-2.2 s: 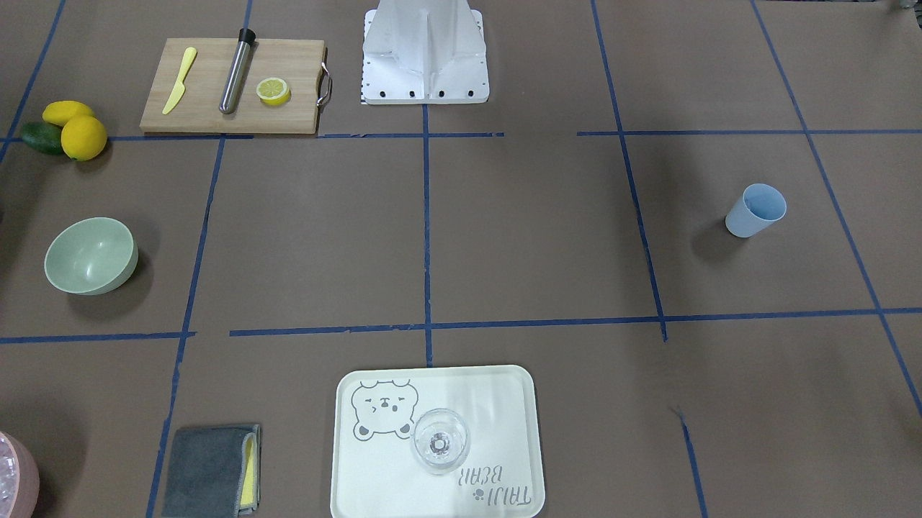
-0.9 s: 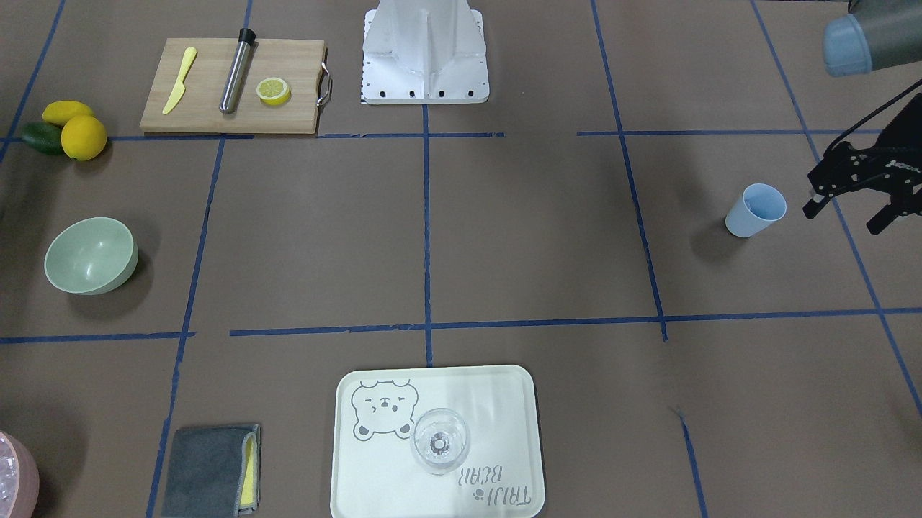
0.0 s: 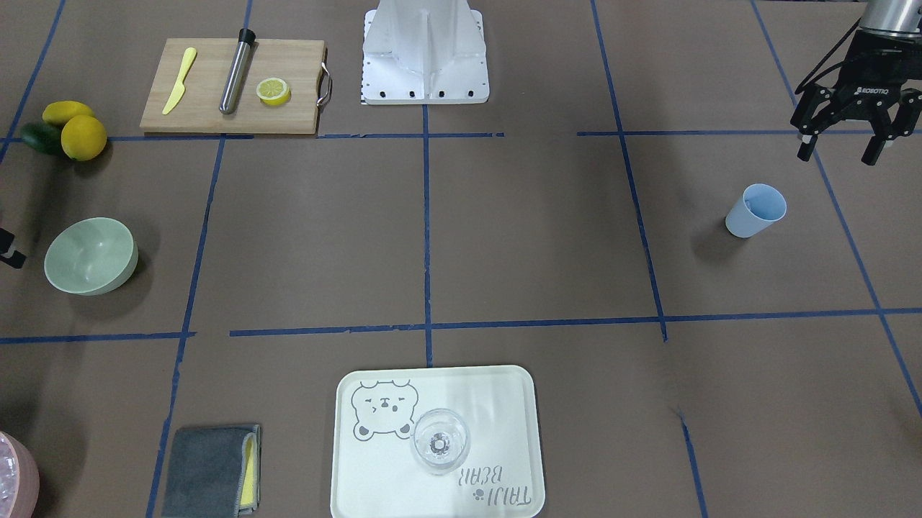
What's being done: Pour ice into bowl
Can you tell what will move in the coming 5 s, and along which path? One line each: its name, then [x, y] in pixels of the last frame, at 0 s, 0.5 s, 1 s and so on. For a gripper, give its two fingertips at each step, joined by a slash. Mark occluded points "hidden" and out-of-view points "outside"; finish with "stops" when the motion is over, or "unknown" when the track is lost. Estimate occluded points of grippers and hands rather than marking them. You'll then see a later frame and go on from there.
green bowl: [91, 256] [97, 251] [103, 245] [120, 238] [231, 222] [341, 205] [421, 197] [473, 197] [526, 197] [528, 210] [525, 223]
robot's left gripper: [866, 164]/[805, 161] [876, 156]/[815, 154] [872, 157]/[812, 155] [842, 161]/[786, 161] [815, 159]/[764, 161] [774, 174]/[730, 177] [764, 193]/[723, 197] [772, 197]/[730, 201] [775, 199]/[733, 204] [775, 202]/[733, 207] [782, 211]/[740, 218]
robot's right gripper: [18, 264]/outside [77, 262]/[28, 266] [74, 258]/[52, 260] [81, 247]/[79, 247] [134, 234]/[131, 234] [298, 217]/[296, 217] [407, 198]/[405, 198] [463, 199]/[460, 199] [491, 198]/[488, 198] [490, 213]/[487, 213] [489, 229]/[485, 229]

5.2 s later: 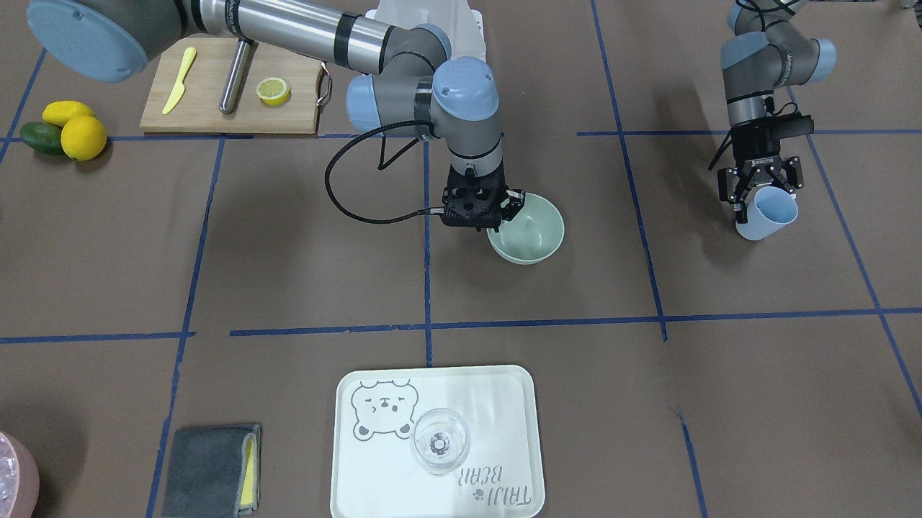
light blue cup: [766, 213] [753, 217] [740, 222] [724, 226] [682, 226] [649, 204] [618, 189] [591, 196] [583, 194] stops
ice cubes: hidden hidden hidden hidden [678, 236] [648, 211] [616, 193] [587, 199] hidden hidden hidden
robot's left gripper: [786, 216]/[745, 224] [793, 226]/[757, 232] [789, 238]/[748, 240] [743, 244]/[700, 241] [703, 244]/[659, 243] [662, 211]/[619, 213] [644, 202]/[602, 205] [615, 210]/[579, 217] [580, 197]/[556, 206] [587, 195]/[569, 207] [589, 195]/[577, 209]
robot's right gripper: [495, 230]/[480, 229] [511, 228]/[466, 226] [500, 232]/[450, 229] [405, 233]/[356, 230] [378, 233]/[329, 232] stops

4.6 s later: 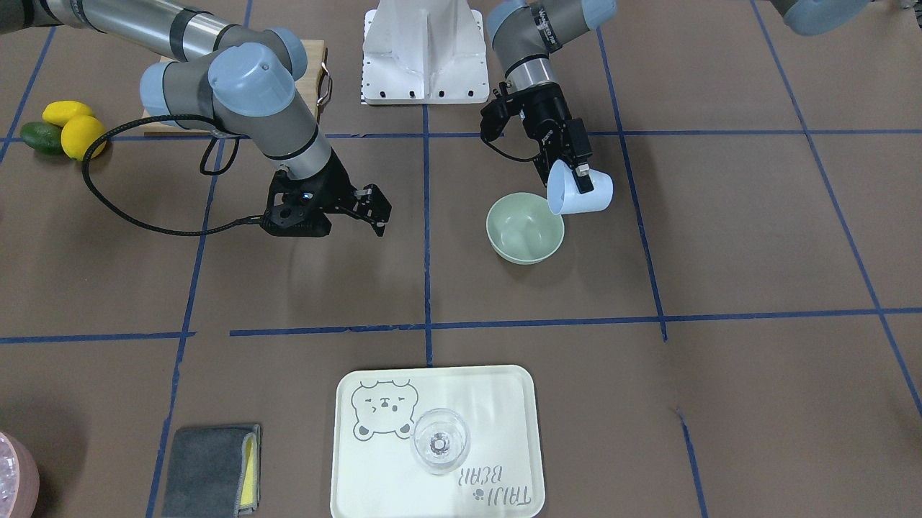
light blue cup: [579, 189] [581, 190] [583, 192] [585, 194] [592, 189] [600, 182] [612, 180] [627, 183] [662, 187] [709, 194] [742, 200]
ice cubes: hidden hidden [550, 210] [530, 226] [523, 232] stops
robot's left gripper: [589, 195]/[573, 207] [587, 195]/[579, 209] [582, 198]/[585, 210] [580, 200]/[588, 212] [582, 201]/[592, 212] [586, 193]/[592, 206] [622, 179]/[618, 196] [633, 188]/[617, 198] [674, 203]/[645, 204] [737, 207]/[695, 202] [787, 202]/[746, 197]
robot's right gripper: [379, 233]/[330, 232] [382, 232]/[332, 232] [381, 233]/[332, 232] [381, 233]/[332, 232] [381, 233]/[332, 232] [382, 232]/[333, 232] [383, 232]/[334, 231] [384, 232]/[335, 231] [385, 231]/[336, 230] [387, 230]/[338, 229] [424, 226]/[374, 227]

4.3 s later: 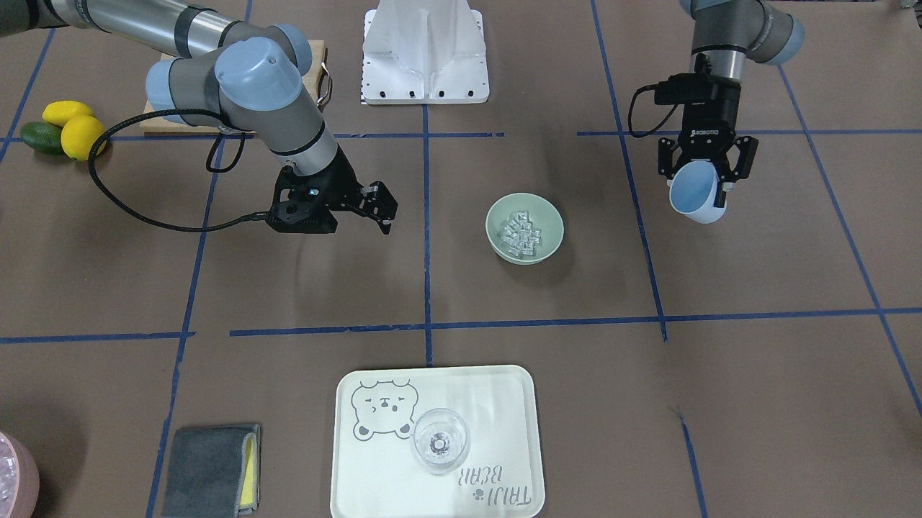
green bowl: [524, 229] [524, 229] [524, 229] [524, 229] [524, 229] [530, 223] [531, 224] [526, 227] [466, 229] [406, 230] [340, 233]
light blue cup: [697, 191] [731, 198] [765, 204] [794, 211] [780, 217] [771, 219] [759, 218] [748, 217] stops
ice cubes: [521, 235] [521, 235] [521, 235] [521, 235] [521, 235] [527, 230] [528, 231] [524, 235] [467, 237] [410, 239] [347, 241]
robot's left gripper: [717, 209]/[679, 206] [772, 202]/[730, 196] [813, 208]/[776, 206] [813, 224]/[779, 224] [799, 229]/[765, 229] [790, 231]/[755, 233] [776, 228]/[741, 230] [777, 223]/[730, 224] [776, 217]/[727, 217] [787, 197]/[735, 194] [825, 202]/[764, 195]
robot's right gripper: [386, 231]/[336, 230] [405, 227]/[355, 227] [475, 227]/[425, 228] [508, 220]/[460, 220] [502, 228]/[470, 228] [493, 227]/[491, 227] [497, 227]/[495, 227] [490, 232]/[488, 232] [451, 232]/[448, 232] [403, 236]/[400, 236] [308, 240]/[305, 240]

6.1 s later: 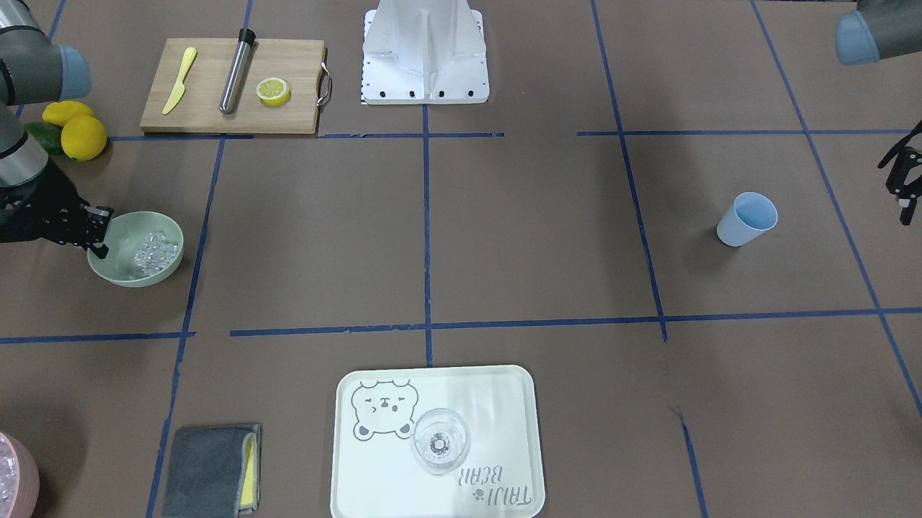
green bowl: [135, 249] [101, 241] [76, 236] stops
ice cubes: [154, 253] [120, 245] [95, 238] stops
robot's left gripper: outside/[908, 224] outside outside outside outside outside outside outside outside stops
robot's right gripper: [104, 257]/[101, 257] [59, 246]/[57, 246] [44, 236]/[26, 237] [15, 233]/outside outside outside outside outside stops

